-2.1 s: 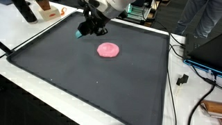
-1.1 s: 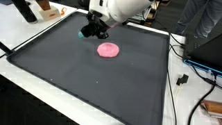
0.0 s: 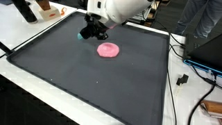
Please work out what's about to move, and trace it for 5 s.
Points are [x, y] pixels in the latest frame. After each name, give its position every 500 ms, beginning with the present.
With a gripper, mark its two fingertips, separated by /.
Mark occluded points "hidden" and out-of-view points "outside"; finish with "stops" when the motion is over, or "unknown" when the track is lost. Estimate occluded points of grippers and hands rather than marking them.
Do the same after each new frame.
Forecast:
teal measuring scoop: [82, 35] [83, 35] [86, 33] [92, 29] [96, 25] [99, 22] [101, 19] [103, 18] [103, 19] [104, 20] [106, 25]
gripper: [87, 28]/[92, 36] [87, 27]/[93, 34] [88, 24]/[95, 31] [91, 20]/[99, 25] [92, 13]/[102, 16] [94, 7]/[104, 8] [96, 4]/[107, 4] [96, 4]/[107, 4] [93, 9]/[103, 5] [93, 13]/[100, 5] [96, 21]/[102, 13]

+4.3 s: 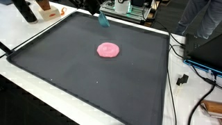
teal measuring scoop: [103, 18] [106, 23] [105, 30] [102, 36] [102, 39] [103, 42] [102, 43] stops
gripper: [92, 10]/[101, 4] [95, 17]/[101, 9] [95, 26]/[100, 18] [90, 33]/[96, 26] [93, 36]/[98, 30] [93, 38]/[98, 33] [92, 40]/[98, 35] [92, 40]/[97, 36] [92, 40]/[96, 37] stops

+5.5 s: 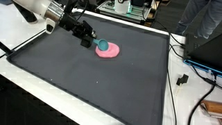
teal measuring scoop: [101, 44] [101, 43] [100, 41] [100, 34] [99, 29] [99, 28] [97, 27] stops
gripper: [92, 40]/[96, 38] [92, 40]/[97, 37] [92, 36]/[98, 34] [90, 27]/[98, 25] [91, 19]/[101, 19] [93, 17]/[103, 18] [92, 15]/[102, 17] [92, 14]/[102, 16] [91, 13]/[101, 18] [98, 13]/[105, 22] [101, 18]/[105, 27]

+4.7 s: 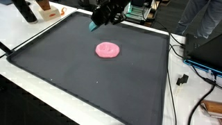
teal measuring scoop: [95, 25] [95, 27] [94, 28] [92, 29] [91, 29] [90, 30] [87, 33] [86, 36] [94, 39] [101, 41] [106, 42]
gripper: [99, 14]/[105, 23] [101, 19]/[105, 29] [100, 23]/[102, 32] [100, 25]/[101, 34] [99, 26]/[101, 35] [96, 25]/[99, 34] [92, 24]/[97, 34] [89, 27]/[97, 35] [93, 30]/[102, 35] [97, 32]/[107, 33] [100, 31]/[109, 30]

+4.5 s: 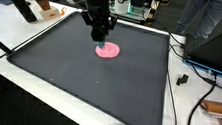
teal measuring scoop: [101, 41] [106, 42] [111, 44] [116, 45] [117, 45] [119, 46] [119, 46] [116, 45] [112, 41] [109, 34] [106, 27]
gripper: [97, 32]/[106, 34] [100, 31]/[109, 30] [102, 36]/[111, 33] [108, 38]/[116, 34] [110, 39]/[118, 34] [110, 40]/[118, 35] [110, 41]/[117, 36] [108, 40]/[115, 36] [105, 34]/[112, 32] [102, 25]/[111, 24] [100, 14]/[110, 15]

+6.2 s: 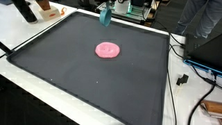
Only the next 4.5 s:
teal measuring scoop: [106, 15] [106, 15] [110, 18] [114, 20] [117, 24] [115, 32] [112, 41] [111, 44] stops
gripper: outside/[113, 1] outside/[113, 2] [105, 3]/[116, 3] [104, 9]/[114, 5] [108, 15]/[116, 8] [104, 28]/[110, 23] [103, 36]/[108, 32] [103, 40]/[108, 36] [102, 41]/[107, 37] [101, 42]/[106, 38]

